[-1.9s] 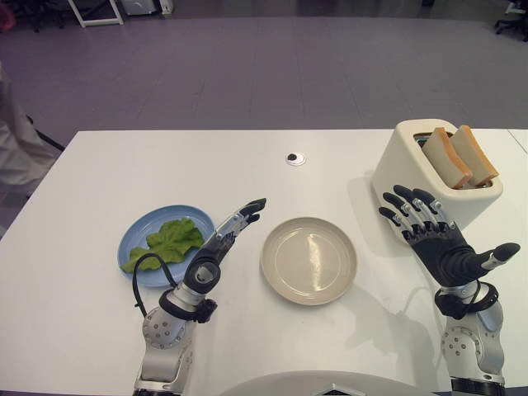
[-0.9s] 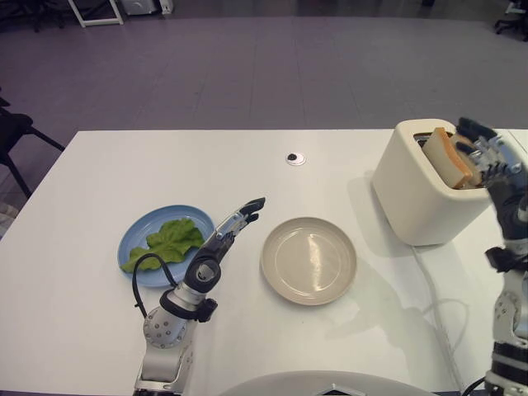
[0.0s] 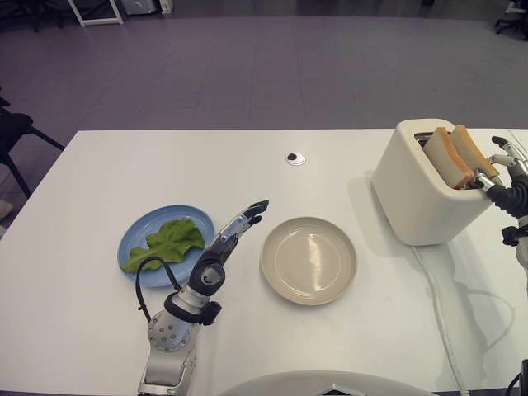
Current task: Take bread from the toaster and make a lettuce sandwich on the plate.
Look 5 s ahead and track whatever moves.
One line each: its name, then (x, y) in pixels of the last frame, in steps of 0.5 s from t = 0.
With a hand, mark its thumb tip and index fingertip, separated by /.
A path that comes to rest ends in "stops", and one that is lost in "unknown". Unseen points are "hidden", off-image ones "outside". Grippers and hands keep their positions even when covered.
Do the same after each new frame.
white bread slice: (472, 159) (520, 106) (368, 204) (307, 265) stops
green lettuce leaf: (167, 243) (167, 243) (167, 243) (167, 243) (167, 243) (169, 241) (172, 239) (197, 245) (219, 241) (240, 235) (241, 236)
left robot hand: (213, 276)/(267, 202) (213, 276)/(267, 201) (214, 274)/(267, 200) (215, 269)/(269, 198) (189, 243)/(183, 185) (164, 258)/(156, 228) (150, 255)/(149, 234) (175, 241)/(176, 226) (210, 250)/(207, 221) (245, 265)/(238, 217) (244, 270)/(239, 222)
right robot hand: (476, 173)/(490, 159) outside (405, 187)/(408, 167) (324, 247)/(328, 233) (347, 235)/(332, 212) (348, 234)/(331, 210) (349, 233)/(331, 208) (352, 226)/(335, 203) stops

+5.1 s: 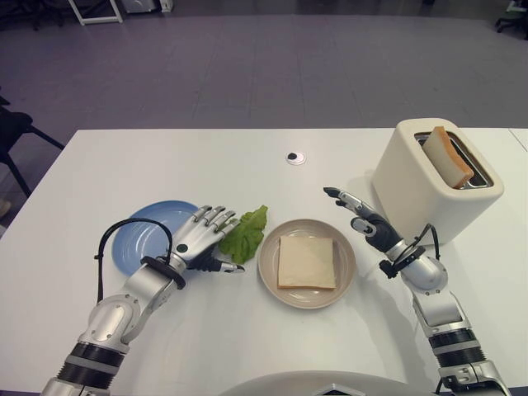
white bread slice: (446, 161) (446, 161) (446, 161) (446, 161) (446, 161) (446, 161) (446, 161) (446, 161) (446, 161) (446, 160) (417, 181)
green lettuce leaf: (241, 236) (238, 233) (263, 237) (289, 240) (309, 246) (309, 260) stops
left robot hand: (244, 270)/(238, 222) (219, 247)/(227, 236) (245, 241)/(254, 228) (271, 234)/(282, 221) (292, 234)/(303, 216) (289, 259)/(301, 221) (281, 257)/(288, 223) (260, 244)/(263, 219) (248, 246)/(255, 199) (248, 249)/(258, 197) (249, 249)/(259, 197)
right robot hand: (352, 223)/(336, 202) (353, 222)/(336, 202) (354, 220)/(337, 202) (355, 219)/(338, 201) (356, 218)/(339, 200) (354, 217)/(337, 200) (353, 217)/(335, 200) (357, 214)/(337, 196) (441, 178)/(450, 131) (455, 178)/(470, 149) (427, 188)/(438, 165)

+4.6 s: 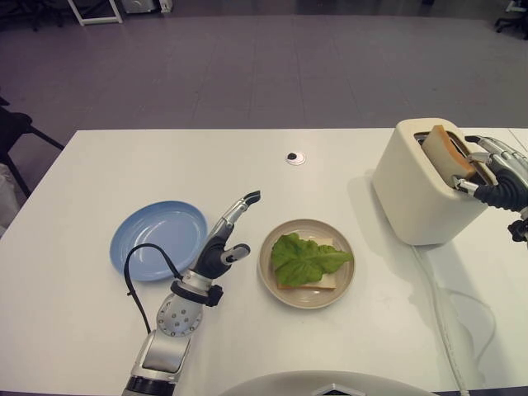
white bread slice: (306, 263) (306, 263) (306, 263) (306, 263) (306, 263) (306, 264) (307, 267) (309, 267) (295, 263) (290, 262) (289, 262)
white bread slice: (446, 159) (410, 186) (374, 213) (342, 239) (316, 262) (317, 260) (317, 262) (318, 262) (302, 258) (295, 256) (295, 256)
green lettuce leaf: (306, 261) (306, 261) (306, 261) (306, 261) (306, 261) (306, 261) (306, 264) (306, 265) (291, 261) (285, 260) (283, 260)
beige plate: (306, 264) (306, 264) (306, 264) (306, 264) (307, 265) (307, 265) (308, 267) (309, 268) (295, 264) (290, 262) (290, 262)
left robot hand: (249, 249)/(259, 197) (249, 249)/(259, 197) (250, 249)/(259, 197) (251, 249)/(261, 197) (255, 248)/(265, 196) (272, 274)/(282, 218) (300, 333)/(314, 269) (301, 337)/(315, 277) (288, 328)/(299, 265) (277, 317)/(288, 254) (246, 342)/(254, 332)
right robot hand: (454, 181)/(468, 158) (420, 190)/(430, 167) (387, 200)/(393, 177) (353, 214)/(356, 194) (318, 237)/(320, 220) (317, 233)/(319, 217) (312, 234)/(311, 220) (329, 219)/(317, 212) (377, 212)/(356, 184) (376, 264)/(342, 224) (345, 344)/(333, 335)

